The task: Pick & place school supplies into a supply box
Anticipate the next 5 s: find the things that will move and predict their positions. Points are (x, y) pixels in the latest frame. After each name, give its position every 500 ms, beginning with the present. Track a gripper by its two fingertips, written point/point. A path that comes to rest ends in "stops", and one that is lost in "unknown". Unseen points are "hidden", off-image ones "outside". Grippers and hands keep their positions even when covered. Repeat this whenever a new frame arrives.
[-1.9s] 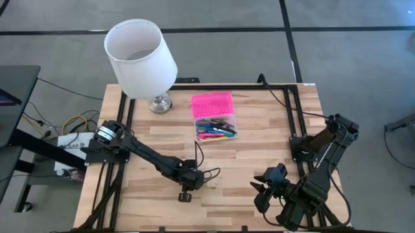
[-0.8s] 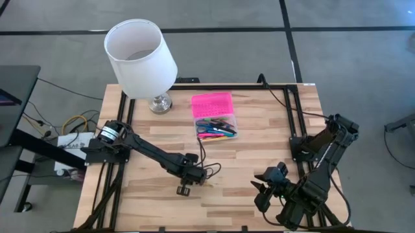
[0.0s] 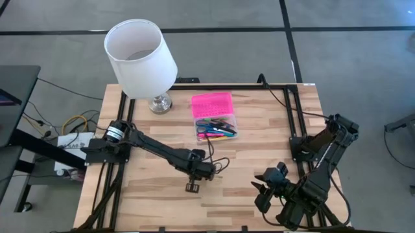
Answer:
robot's left gripper: (200, 175)/(200, 175) (212, 149)/(212, 149) (211, 123)/(211, 123) (216, 129)/(216, 129) (215, 126)/(217, 131) (219, 125)/(221, 132) (232, 117)/(231, 128) (206, 106)/(206, 117) (197, 123)/(200, 132) (170, 156)/(173, 164) (157, 170)/(161, 177)
robot's right gripper: (252, 182)/(255, 177) (254, 184)/(257, 179) (253, 184)/(256, 179) (254, 183)/(257, 178) (255, 185)/(258, 179) (257, 179)/(260, 173) (264, 151)/(266, 145) (270, 122)/(272, 115) (239, 119)/(243, 114) (214, 117)/(217, 113) (210, 109)/(214, 107)

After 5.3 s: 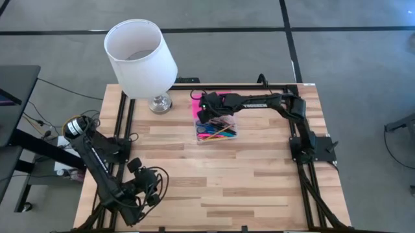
yellow pencil: (219, 132) (219, 135) (219, 138) (223, 153) (227, 168) (229, 178) (230, 177) hidden hidden (230, 176) (230, 176)
supply box with pink lid: (214, 117) (214, 120) (213, 123) (212, 139) (211, 156) (210, 167) stops
robot's left gripper: (157, 170)/(161, 178) (157, 170)/(161, 177) (158, 170)/(162, 177) (158, 167)/(162, 174) (161, 160)/(165, 167) (160, 151)/(164, 158) (164, 151)/(168, 158) (172, 151)/(173, 159) (178, 149)/(177, 156) (181, 150)/(179, 156) (182, 150)/(180, 156)
robot's right gripper: (209, 112)/(213, 110) (210, 115)/(214, 113) (210, 122)/(213, 119) (207, 138)/(210, 134) (208, 158)/(209, 154) (208, 172)/(208, 167) (204, 166)/(205, 161) (225, 180)/(226, 174) (242, 193)/(244, 188) (243, 192)/(246, 188) (238, 186)/(240, 181)

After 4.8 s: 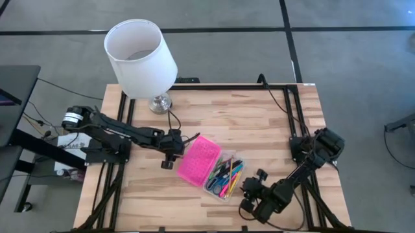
yellow pencil: (230, 176) (229, 175) (229, 175) (230, 175) (231, 175) (225, 177) (226, 176) (224, 175) (222, 173) hidden hidden
robot's left gripper: (182, 149)/(181, 156) (181, 151)/(179, 158) (187, 153)/(185, 160) (189, 152)/(187, 159) (189, 152)/(187, 159) (188, 150)/(187, 156) (189, 151)/(188, 157) (200, 150)/(198, 156) (205, 152)/(204, 158) (206, 164)/(204, 169) (206, 162)/(205, 168)
robot's right gripper: (241, 187)/(243, 183) (236, 181)/(238, 177) (236, 181)/(237, 178) (236, 181)/(237, 178) (236, 182)/(238, 178) (236, 182)/(238, 178) (236, 182)/(238, 178) (233, 180)/(235, 177) (231, 179)/(232, 176) (225, 176)/(226, 173) (228, 173)/(229, 169)

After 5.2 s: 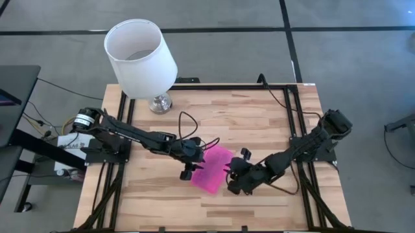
supply box with pink lid: (213, 169) (212, 169) (212, 169) (212, 169) (212, 169) (211, 165) (213, 163) (213, 164) (214, 162) (214, 160) (215, 158)
robot's left gripper: (206, 162)/(204, 168) (203, 161)/(203, 166) (199, 159)/(198, 165) (195, 163)/(194, 168) (194, 168)/(193, 174) (197, 169)/(197, 174) (199, 170)/(199, 175) (194, 164)/(194, 169) (199, 156)/(199, 162) (200, 150)/(200, 155) (200, 150)/(201, 155)
robot's right gripper: (224, 169)/(226, 165) (218, 172)/(219, 169) (218, 172)/(219, 168) (231, 177)/(232, 173) (228, 170)/(229, 166) (225, 161)/(226, 157) (225, 155)/(227, 152) (229, 166)/(230, 162) (229, 168)/(230, 164) (230, 165)/(231, 161) (230, 165)/(231, 161)

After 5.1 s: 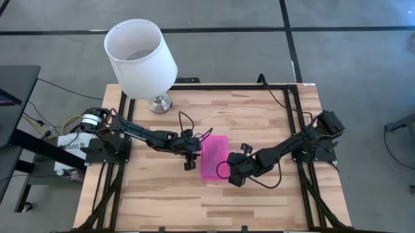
robot's left gripper: (200, 150)/(201, 155) (201, 150)/(201, 155) (201, 150)/(201, 156) (200, 151)/(200, 156) (205, 142)/(205, 148) (200, 124)/(201, 130) (182, 109)/(183, 115) (172, 110)/(173, 116) (158, 115)/(159, 121) (148, 118)/(148, 123) (155, 123)/(155, 128)
robot's right gripper: (230, 165)/(232, 161) (230, 163)/(232, 159) (231, 163)/(232, 159) (233, 163)/(235, 159) (235, 154)/(237, 150) (242, 144)/(243, 140) (257, 130)/(258, 126) (262, 132)/(262, 128) (274, 133)/(273, 129) (267, 135)/(267, 132) (266, 133)/(265, 130)

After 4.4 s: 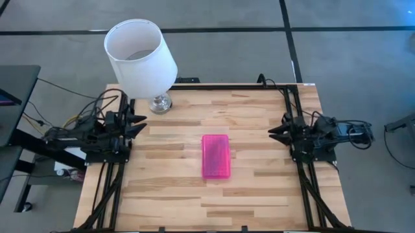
robot's left gripper: (148, 117)/(147, 123) (154, 121)/(154, 127) (159, 124)/(159, 129) (161, 125)/(161, 129) (160, 123)/(161, 127) (161, 128)/(162, 133) (162, 130)/(162, 136) stops
robot's right gripper: (269, 135)/(268, 132) (266, 133)/(265, 130) (265, 135)/(265, 131) (265, 128)/(265, 125) (266, 130)/(267, 128) (265, 133)/(265, 129) (259, 141)/(259, 137) stops

